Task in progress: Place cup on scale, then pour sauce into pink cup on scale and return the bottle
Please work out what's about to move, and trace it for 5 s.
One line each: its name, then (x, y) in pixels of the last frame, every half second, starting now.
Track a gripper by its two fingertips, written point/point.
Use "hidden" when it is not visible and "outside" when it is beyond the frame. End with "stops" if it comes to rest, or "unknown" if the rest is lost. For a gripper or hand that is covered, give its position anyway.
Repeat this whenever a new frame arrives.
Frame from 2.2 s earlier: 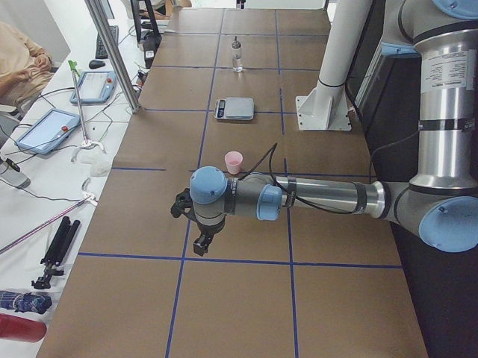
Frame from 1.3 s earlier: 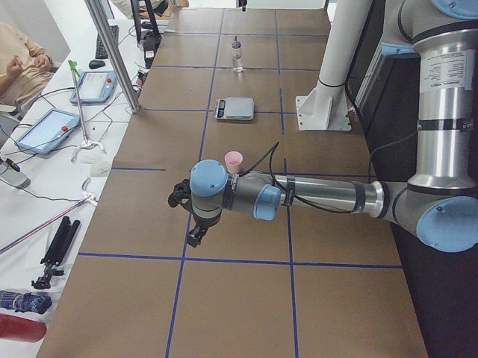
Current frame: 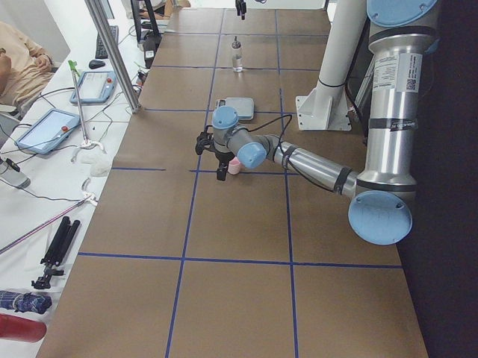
pink cup: (234, 162) (234, 162) (234, 162) (235, 163) (235, 146) (237, 123) (238, 101) stops
robot's left gripper: (223, 180)/(229, 161) (231, 174)/(235, 157) (233, 175)/(236, 161) (235, 168)/(235, 168) (231, 143)/(231, 142) (236, 108)/(236, 107) (240, 100)/(240, 100) stops

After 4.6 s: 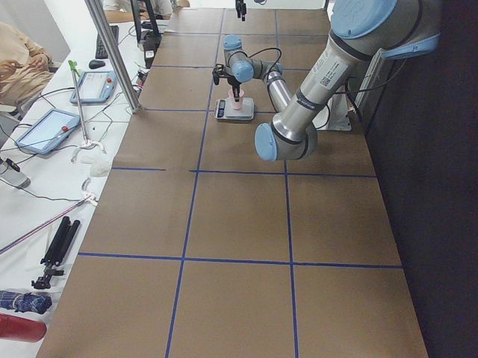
robot's left gripper: (238, 101)/(238, 101) (239, 98)/(239, 93) (234, 88)/(235, 76) (232, 87)/(232, 75) (231, 88)/(231, 76) (229, 91)/(229, 79) (222, 107)/(223, 96) (217, 132)/(221, 121) (218, 143)/(223, 133) stops
robot's right gripper: (244, 21)/(240, 18) (243, 21)/(239, 18) (242, 32)/(240, 29) (249, 46)/(247, 44) (254, 59)/(252, 55) (253, 60)/(252, 53) (246, 57)/(246, 49) (241, 57)/(243, 49) (239, 58)/(241, 50) (239, 60)/(241, 52) (238, 63)/(239, 54)

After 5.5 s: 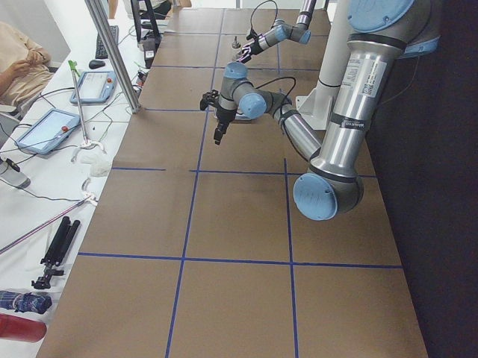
robot's left gripper: (218, 144)/(223, 134) (218, 144)/(223, 134) (218, 144)/(223, 134) (218, 144)/(223, 134) (218, 144)/(224, 134) (218, 143)/(224, 133) (218, 146)/(223, 136) (213, 150)/(220, 141) (211, 154)/(218, 145) (209, 158)/(217, 149) (209, 160)/(218, 151)
robot's right gripper: (237, 62)/(239, 54) (236, 64)/(238, 56) (237, 64)/(238, 57) (235, 62)/(235, 56) (233, 63)/(233, 57) (232, 67)/(231, 59) (230, 73)/(229, 64) (230, 79)/(228, 68) stops

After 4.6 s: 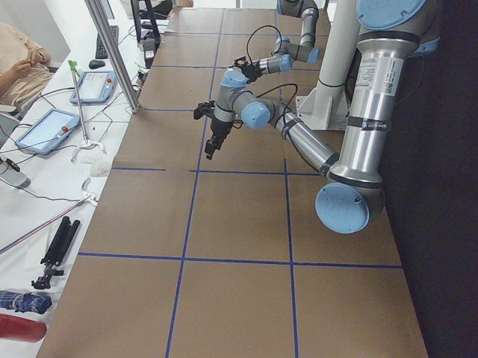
clear glass sauce bottle: hidden hidden hidden (232, 71) (231, 69) (230, 68) (230, 66) (230, 64) (229, 61) (231, 61) (234, 60)
robot's right gripper: (232, 78)/(229, 67) (232, 77)/(229, 66) (231, 75)/(228, 65) (231, 74)/(227, 64) (230, 72)/(226, 64) (229, 70)/(225, 63) (229, 68)/(225, 61) (229, 66)/(225, 60) (229, 63)/(225, 56) (230, 60)/(225, 53) (231, 60)/(226, 51)

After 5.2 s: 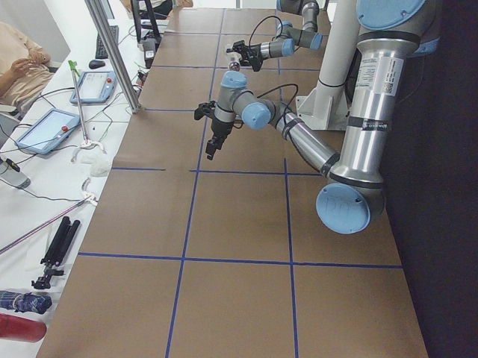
robot's right gripper: (231, 61)/(227, 51) (233, 66)/(230, 54) (237, 74)/(235, 64) (235, 69)/(236, 63) (234, 63)/(236, 57) (234, 64)/(237, 58) (235, 66)/(237, 60) (236, 67)/(239, 59) (239, 68)/(242, 60) (248, 66)/(250, 57) (256, 63)/(257, 54)

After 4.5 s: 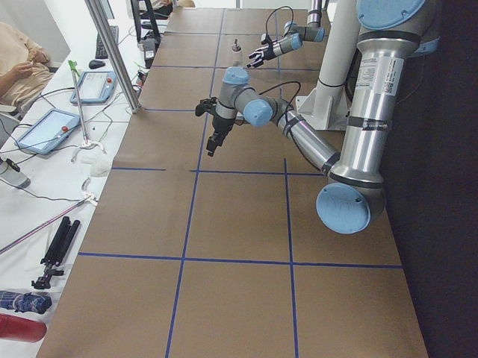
robot's left gripper: (211, 156)/(219, 146) (211, 156)/(219, 147) (211, 156)/(219, 147) (211, 155)/(219, 145) (205, 155)/(215, 145) (181, 188)/(194, 175) (169, 226)/(181, 207) (186, 236)/(197, 211) (190, 240)/(202, 216) (200, 244)/(212, 220) (209, 243)/(219, 218)
robot's right gripper: (248, 66)/(250, 57) (256, 63)/(256, 54) (255, 58)/(255, 49) (249, 48)/(248, 38) (243, 32)/(240, 23) (239, 16)/(236, 9) (240, 10)/(237, 4) (240, 10)/(237, 5) (234, 10)/(232, 4) stops

